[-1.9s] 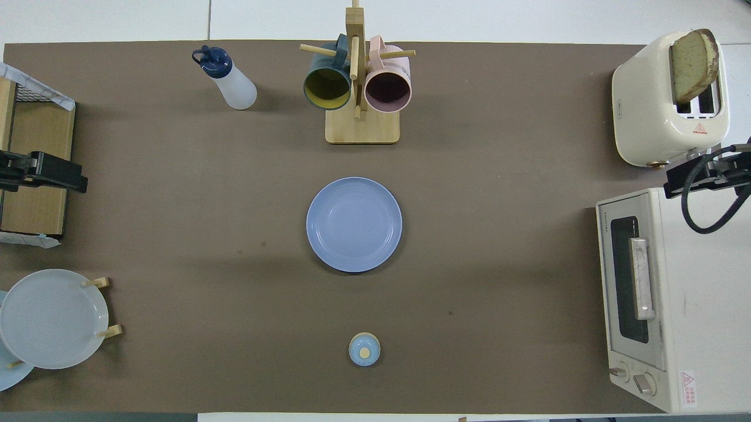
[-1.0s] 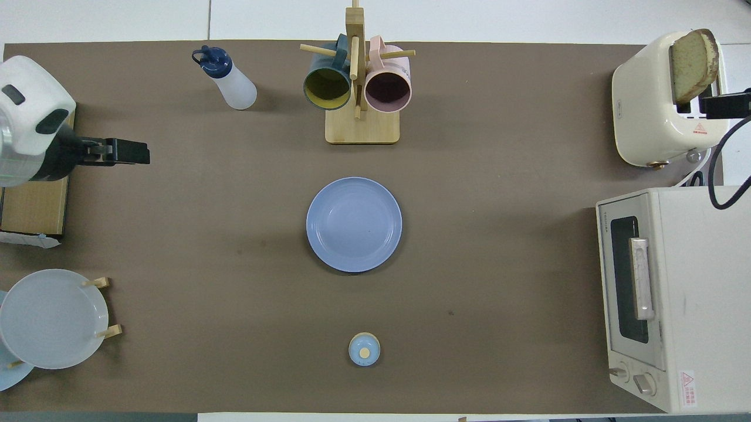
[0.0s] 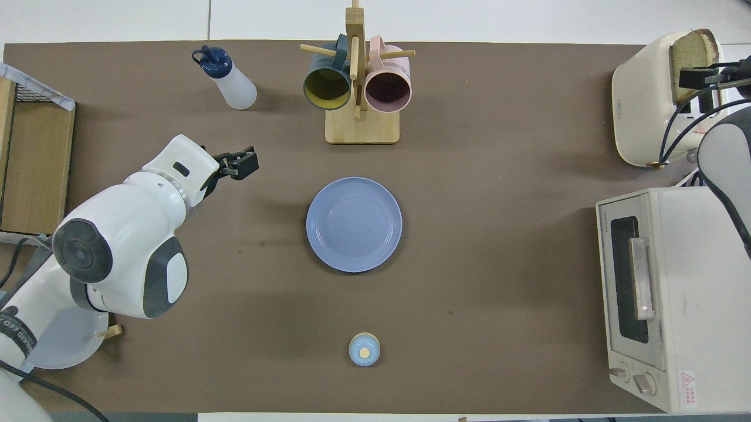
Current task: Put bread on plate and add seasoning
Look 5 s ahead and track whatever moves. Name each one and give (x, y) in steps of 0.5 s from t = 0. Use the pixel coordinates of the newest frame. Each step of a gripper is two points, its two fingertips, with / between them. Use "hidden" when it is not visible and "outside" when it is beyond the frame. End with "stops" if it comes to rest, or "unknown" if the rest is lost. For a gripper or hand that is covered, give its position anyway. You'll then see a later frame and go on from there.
slice of bread: (692, 67) (693, 66) (695, 62) (661, 71) (508, 151) (404, 203) (356, 207) (332, 213) (327, 215) (328, 213) (331, 210)
robot's left gripper: (247, 148)/(203, 149) (262, 147)/(221, 147) (254, 131)/(212, 131) (256, 112)/(215, 114) (249, 92)/(207, 96) (247, 87)/(205, 91) (243, 76)/(201, 81) (245, 77)/(204, 81) (246, 73)/(205, 77) stops
robot's right gripper: (740, 61)/(685, 69) (718, 62)/(695, 66) (721, 52)/(714, 55) (684, 59)/(679, 62) (518, 140)/(513, 142) (413, 200)/(409, 201) (355, 207)/(351, 208) (332, 224)/(328, 224) (329, 222)/(325, 223) (332, 221)/(328, 222) (334, 216)/(331, 216)

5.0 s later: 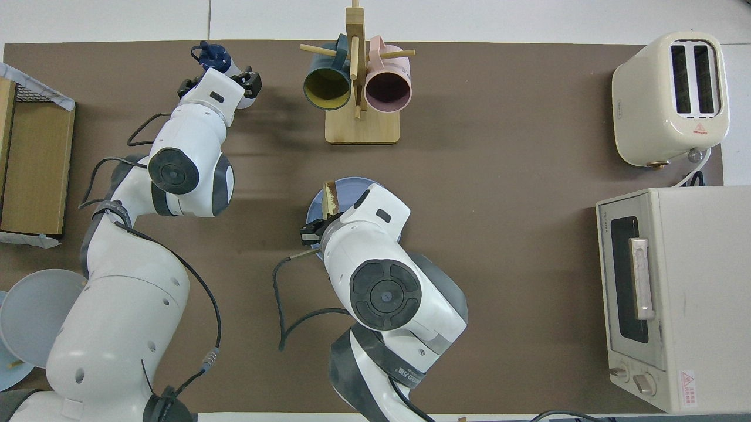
slice of bread: (331, 210) (334, 207) (342, 207) (350, 208) (358, 210) stops
squeeze bottle with blue cap: (229, 77) (229, 76) (226, 74) (223, 64) (218, 51) (216, 50) (217, 57) (217, 66) (222, 76) (219, 97) (227, 140)
robot's left gripper: (247, 68)/(208, 73) (240, 68)/(221, 70) (236, 67)/(219, 69) (234, 58)/(216, 60) (230, 48)/(212, 50) (230, 45)/(211, 46) (230, 54)/(210, 52) (230, 64)/(210, 59) (238, 78)/(218, 69) (234, 103)/(217, 90) (231, 146)/(217, 128)
robot's right gripper: (334, 216)/(330, 217) (339, 211)/(336, 212) (350, 212)/(346, 213) (376, 209)/(358, 211) (396, 213)/(351, 217) (410, 207)/(364, 210) (409, 204)/(362, 208) (408, 201)/(357, 193) (395, 199)/(347, 181) (380, 192)/(340, 157) (351, 177)/(319, 125)

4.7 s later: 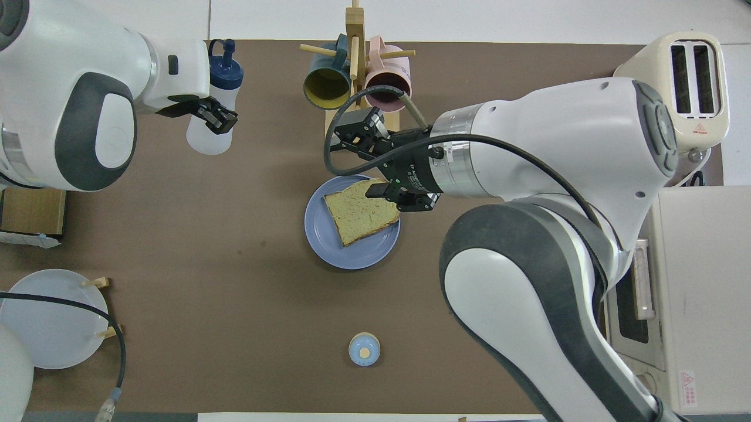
squeeze bottle with blue cap: (217, 105) (233, 161) (243, 198) (248, 208) (249, 210) (249, 212) (244, 211) (244, 209) (244, 205) (246, 207) (249, 215)
robot's left gripper: (230, 115)/(214, 100) (243, 172)/(231, 153) (250, 213)/(242, 191) (256, 223)/(250, 201) (255, 225)/(249, 202) (255, 227)/(249, 205) (252, 226)/(246, 204) (252, 224)/(246, 201) (255, 219)/(248, 196) (253, 215)/(246, 191) (256, 230)/(251, 208)
robot's right gripper: (368, 188)/(331, 146) (335, 167)/(307, 112) (306, 171)/(278, 132) (298, 194)/(268, 160) (297, 189)/(269, 160) (288, 185)/(267, 163) (282, 179)/(274, 172) (281, 175)/(274, 167) (283, 167)/(277, 158) (285, 149)/(277, 137) (296, 127)/(284, 104)

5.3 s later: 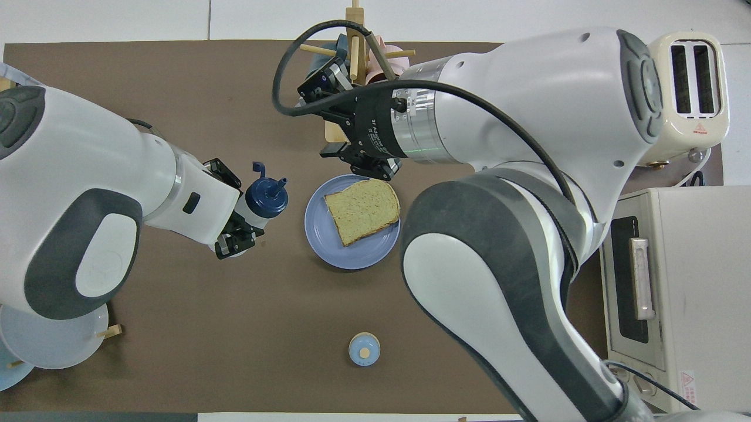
squeeze bottle with blue cap: (249, 215) (247, 215) (261, 216) (282, 215) (290, 210) (288, 204) (282, 201) (279, 203) (278, 203) (275, 196) (273, 181)
robot's left gripper: (256, 230)/(251, 208) (251, 227)/(246, 204) (259, 229)/(254, 204) (278, 231)/(274, 207) (284, 225)/(283, 202) (281, 223)/(283, 201) (266, 205)/(271, 183) (260, 209)/(265, 188) (252, 208)/(257, 187) (261, 200)/(267, 179) (279, 199)/(287, 178)
robot's right gripper: (322, 146)/(297, 110) (483, 166)/(429, 145) (640, 175)/(576, 168) (690, 205)/(622, 200) (703, 204)/(637, 199) (704, 203)/(640, 199) (729, 204)/(666, 200) stops

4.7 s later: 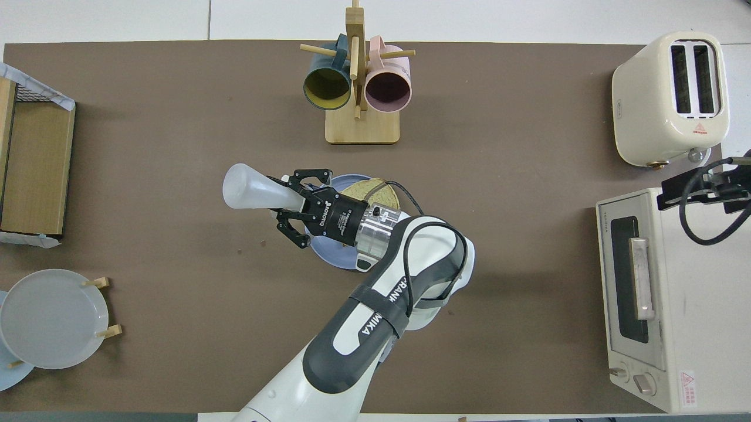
squeeze bottle with blue cap: (275, 196) (272, 172) (243, 143) (285, 176) (285, 177) (245, 147) (230, 140) (214, 109) (205, 88) (208, 86) (215, 84)
robot's left gripper: (281, 207)/(289, 186) (256, 175)/(264, 154) (228, 149)/(235, 128) (292, 194)/(301, 174) (270, 177)/(278, 157) (233, 154)/(238, 133) (216, 151)/(214, 128) (181, 126)/(167, 103) (214, 100)/(194, 87) (222, 87)/(201, 81) (230, 80)/(210, 79)

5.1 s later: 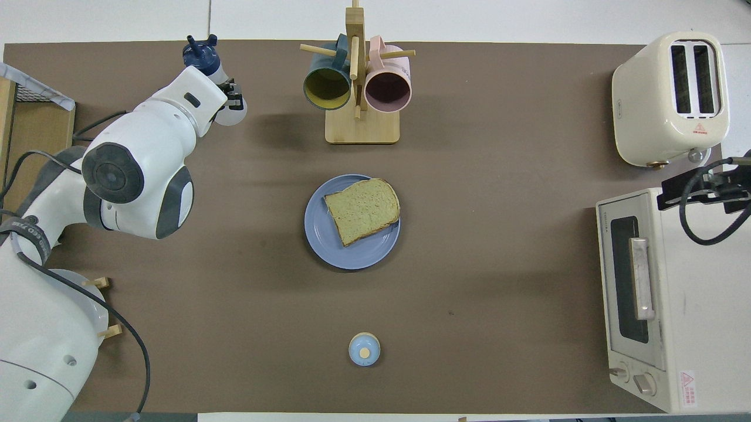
robot's left gripper: (234, 79)/(214, 78) (243, 80)/(225, 80) (237, 79)/(219, 78) (231, 80)/(212, 78) (231, 79)/(213, 77) (233, 82)/(215, 80) (236, 83)/(211, 81) (242, 87)/(201, 82) (240, 95)/(199, 91) (230, 111)/(188, 106) (251, 136)/(209, 128)

